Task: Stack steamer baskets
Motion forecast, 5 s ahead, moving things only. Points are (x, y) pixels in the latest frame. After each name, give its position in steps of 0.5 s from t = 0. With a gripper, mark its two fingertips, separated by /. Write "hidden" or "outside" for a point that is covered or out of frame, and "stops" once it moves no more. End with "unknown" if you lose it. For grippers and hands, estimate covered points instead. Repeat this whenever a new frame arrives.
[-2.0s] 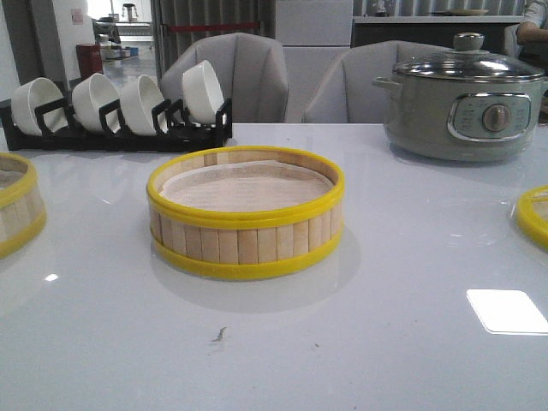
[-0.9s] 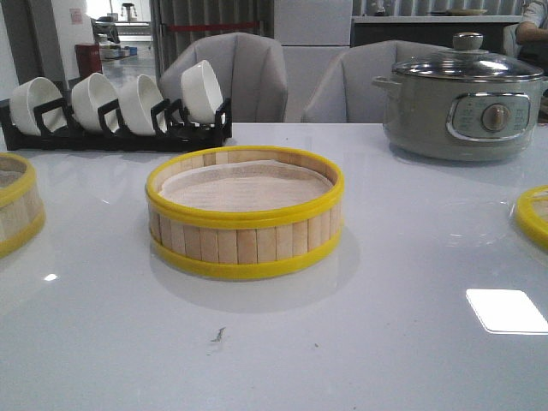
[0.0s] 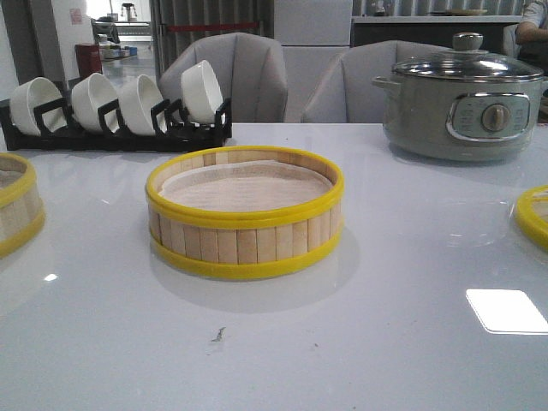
bamboo steamer basket with yellow rims: (17, 204) (17, 204) (17, 204) (18, 182) (74, 170) (147, 163) (221, 157) (242, 157) (243, 160) stops
left gripper: outside (0, 158)/(21, 168) (8, 195)/(42, 209) (22, 178)/(46, 186) (99, 164)/(118, 172) (197, 161)/(217, 170) (295, 157)/(315, 168) (320, 148)/(348, 161) (318, 137)/(356, 153) outside outside

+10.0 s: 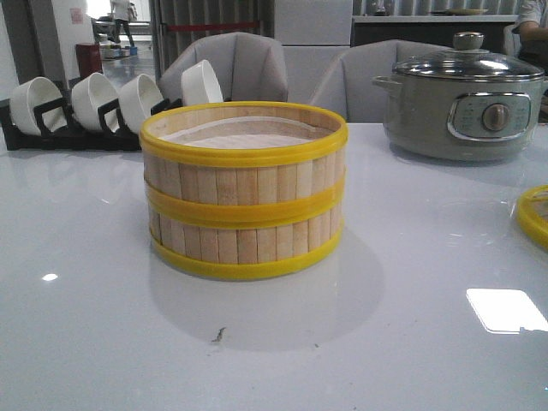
woven steamer lid with yellow rim: (534, 216) (534, 216) (534, 216) (476, 170) (368, 85) (309, 81) (266, 105) (247, 116) (244, 121) stops
right gripper: outside outside outside outside (333, 25)/(357, 23) (301, 43)/(324, 41) (257, 69)/(280, 66) (236, 80)/(259, 78) (229, 80)/(260, 77) (225, 70)/(264, 68) outside

